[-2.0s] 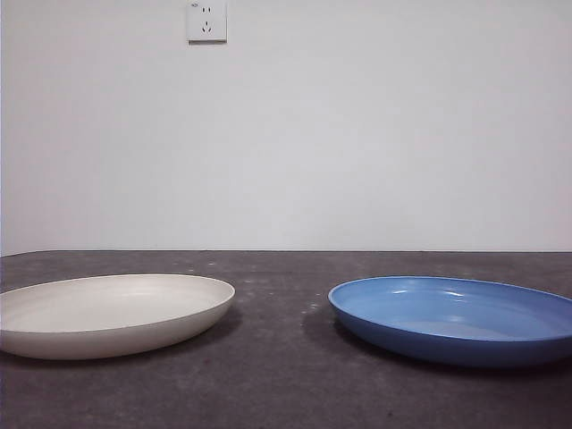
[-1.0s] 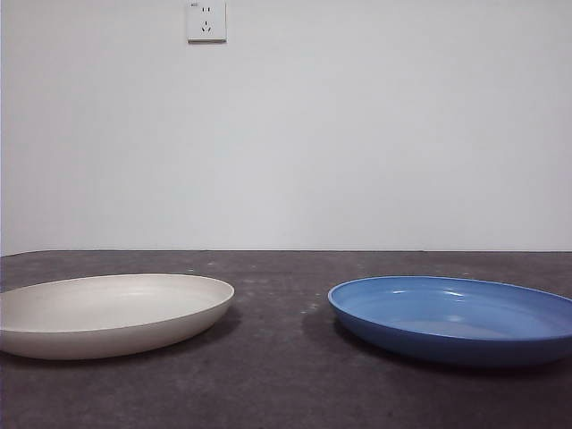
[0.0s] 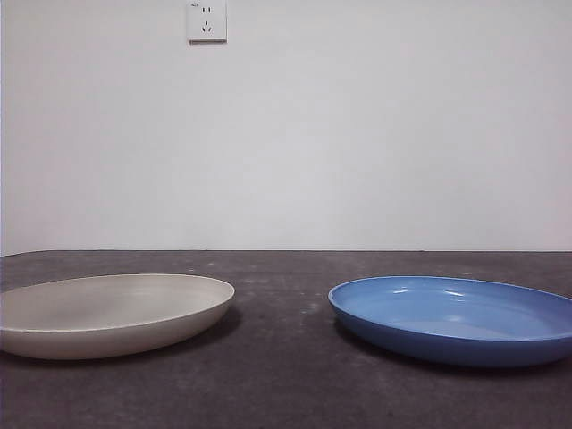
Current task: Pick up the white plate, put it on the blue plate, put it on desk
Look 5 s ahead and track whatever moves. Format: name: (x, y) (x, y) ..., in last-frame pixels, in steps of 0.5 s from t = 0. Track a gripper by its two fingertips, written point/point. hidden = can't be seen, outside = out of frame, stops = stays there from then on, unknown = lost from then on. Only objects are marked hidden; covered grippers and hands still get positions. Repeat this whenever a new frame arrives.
white plate: (111, 315) (111, 315) (111, 315) (111, 315) (111, 315) (111, 315) (111, 315) (112, 315) (119, 310) (129, 289) (195, 244)
left gripper: outside outside (46, 7)/(0, 50) (77, 38)/(0, 83) (71, 176)/(0, 213) (75, 242)/(0, 276) (78, 253)/(0, 286) (50, 280)/(2, 293) (33, 291)/(10, 295) (38, 274)/(13, 279) (99, 228)/(77, 235)

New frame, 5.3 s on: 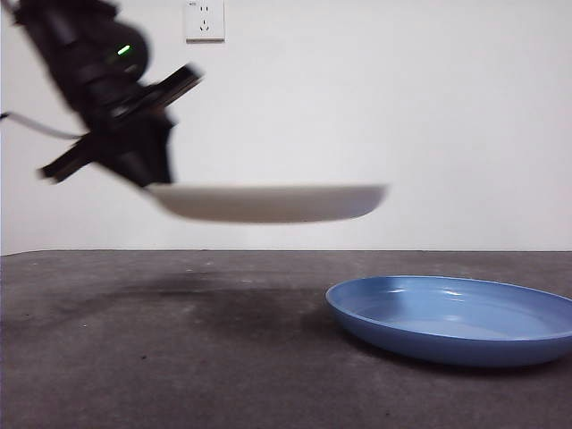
white plate: (267, 203) (415, 193) (452, 246) (456, 289) (451, 304) stops
left gripper: (167, 185)/(152, 194) (299, 179)/(288, 194) (337, 228)/(325, 238) (355, 262)/(330, 269) (373, 246)/(319, 269) (376, 187)/(302, 230) (371, 144)/(290, 196) outside outside outside outside
right gripper: outside outside outside outside outside outside outside outside outside (548, 6)/(570, 49) (516, 104)/(570, 148)

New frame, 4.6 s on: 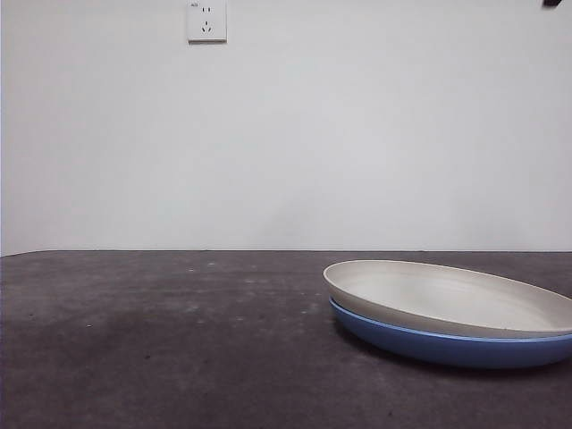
white plate: (451, 304) (451, 304) (451, 304) (451, 304) (451, 304) (446, 303) (403, 270) (330, 247) (291, 273) (291, 295) (291, 295)
blue plate: (456, 321) (456, 321) (456, 321) (456, 321) (456, 321) (451, 319) (408, 285) (334, 261) (296, 288) (295, 311) (295, 313)
right gripper: (548, 6)/(570, 49) (511, 120)/(570, 165) (488, 220)/(570, 269) (483, 260)/(562, 302) (500, 287)/(552, 300) (524, 307)/(548, 304) (489, 273)/(509, 266) (419, 248)/(440, 242) (384, 276)/(406, 273) (385, 301)/(408, 297) (366, 273)/(424, 297)

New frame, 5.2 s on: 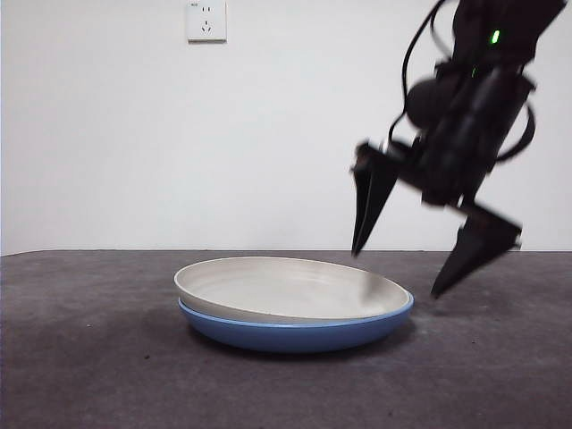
right gripper: (355, 256)/(433, 297) (426, 105)/(525, 139) outside outside outside outside outside outside outside outside outside

